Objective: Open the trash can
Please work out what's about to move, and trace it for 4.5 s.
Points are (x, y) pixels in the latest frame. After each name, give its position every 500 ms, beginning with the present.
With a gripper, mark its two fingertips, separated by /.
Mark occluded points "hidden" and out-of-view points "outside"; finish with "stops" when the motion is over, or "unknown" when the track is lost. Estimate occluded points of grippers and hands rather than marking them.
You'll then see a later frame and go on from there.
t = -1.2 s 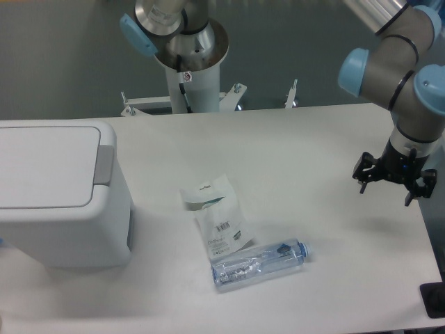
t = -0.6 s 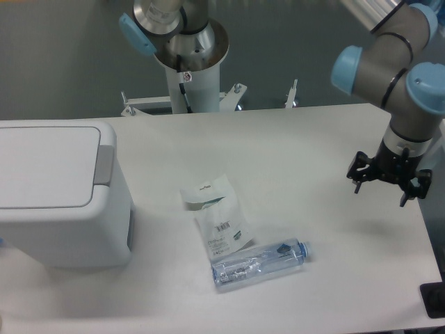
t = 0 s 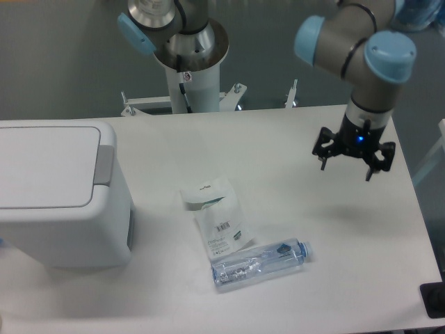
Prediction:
gripper: (364, 177)/(323, 167) (340, 160)/(297, 153) (273, 169)/(229, 163) (215, 171)/(168, 166) (176, 178)/(126, 167) (162, 177)/(113, 165) (160, 177)/(112, 166) (160, 175)/(110, 162) (247, 170)/(194, 165) (323, 182)/(275, 175)

